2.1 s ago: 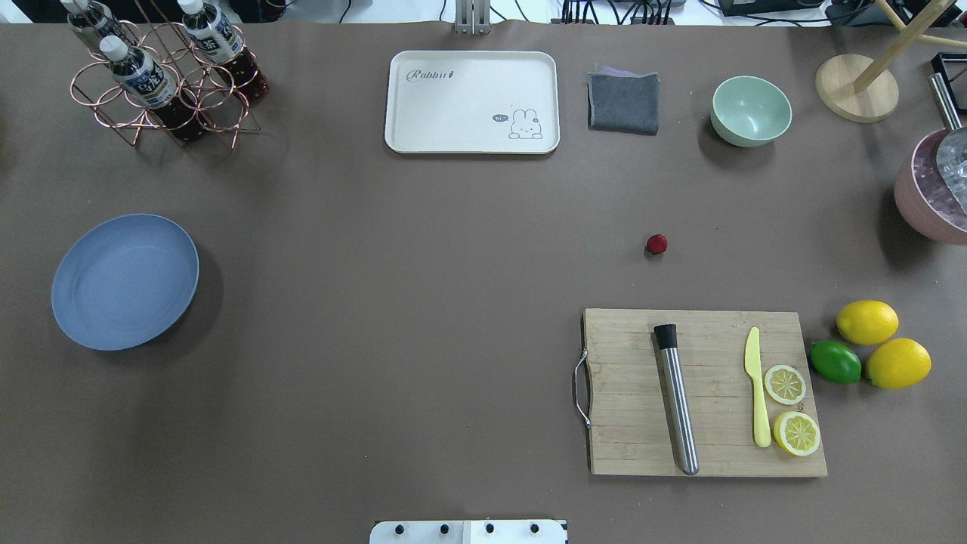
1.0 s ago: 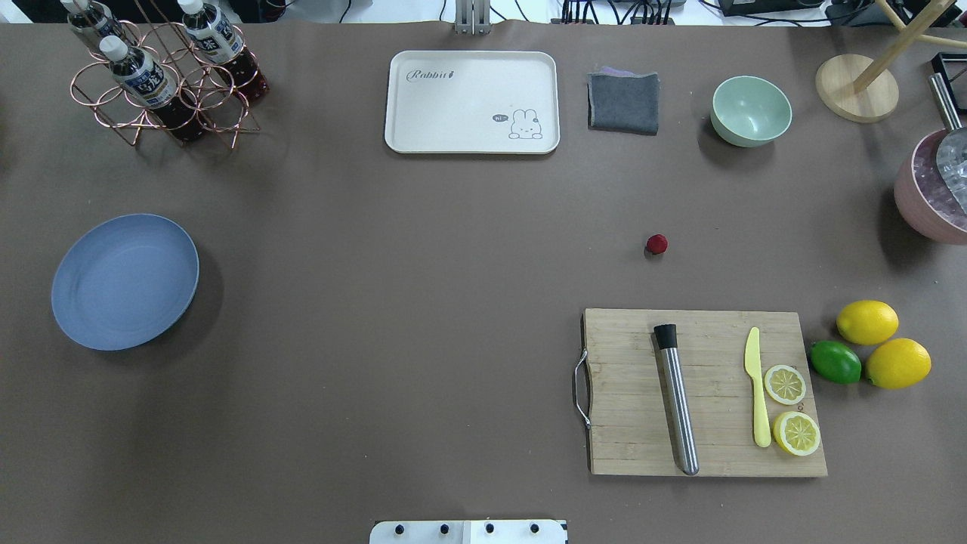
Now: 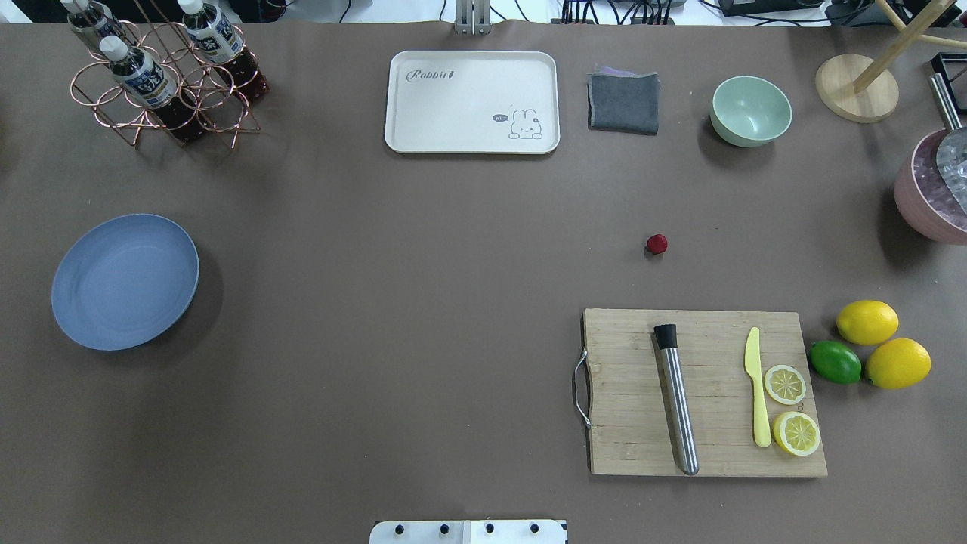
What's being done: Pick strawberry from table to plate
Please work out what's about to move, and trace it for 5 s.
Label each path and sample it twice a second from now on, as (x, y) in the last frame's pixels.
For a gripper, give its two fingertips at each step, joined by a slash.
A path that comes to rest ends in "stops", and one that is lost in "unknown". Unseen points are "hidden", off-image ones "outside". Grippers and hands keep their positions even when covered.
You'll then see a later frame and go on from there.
blue plate: (125, 281) (125, 281) (125, 281) (125, 281) (125, 281) (125, 281) (137, 282) (155, 284) (197, 258) (301, 234) (397, 254)
robot's left gripper: outside outside outside outside outside (39, 244)/(82, 251) (77, 262)/(109, 270) (105, 269)/(111, 270) (139, 248)/(142, 247) (240, 225)/(243, 224) (343, 260)/(346, 259)
robot's right gripper: outside outside outside outside outside (933, 174)/outside (886, 180)/(947, 190) (882, 178)/(942, 188) (872, 179)/(932, 189) (802, 181)/(861, 188) (697, 190)/(755, 197)

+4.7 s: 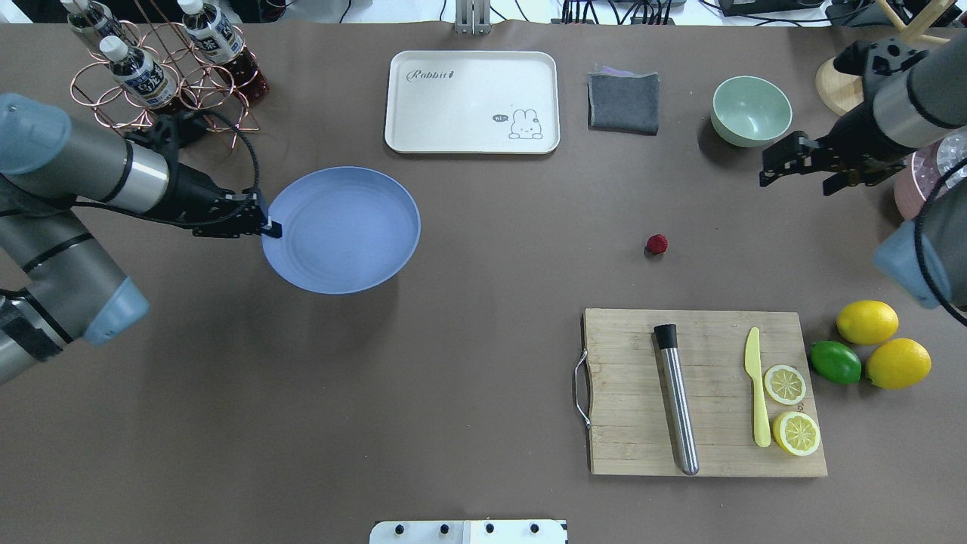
blue plate: (340, 230) (426, 267) (489, 297) (485, 299) stops
red strawberry: (656, 245) (656, 245) (656, 245) (656, 245) (656, 245) (659, 242) (659, 224) (620, 223) hidden hidden hidden
robot's left gripper: (276, 233)/(278, 232) (378, 278)/(381, 277) (423, 303)/(426, 302) (418, 307)/(421, 306) (404, 305)/(431, 296) (383, 299)/(432, 281) (343, 256)/(392, 247) (263, 210)/(313, 206) (191, 206)/(240, 211) (150, 209)/(200, 215) (129, 212)/(180, 217)
robot's right gripper: (763, 181)/(822, 189) (677, 196)/(735, 203) (652, 214)/(706, 219) (637, 236)/(690, 242) (635, 245)/(688, 250) (644, 248)/(679, 251) (647, 226)/(666, 229) (612, 217)/(633, 220) (539, 270)/(560, 274) (491, 311)/(511, 315) (476, 313)/(495, 315)

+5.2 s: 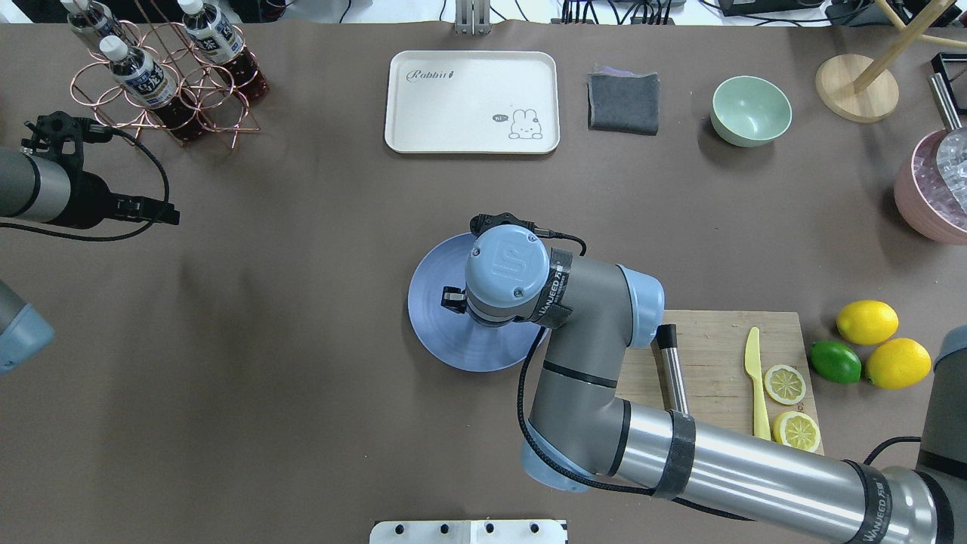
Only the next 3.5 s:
robot's left gripper: (126, 214)/(177, 218) (125, 214)/(176, 219) (73, 218)/(122, 226) outside/(33, 241) outside outside outside outside
robot's right gripper: (476, 312)/(495, 315) (458, 301)/(508, 309) (529, 255)/(591, 267) (749, 229)/(813, 223) outside outside outside outside

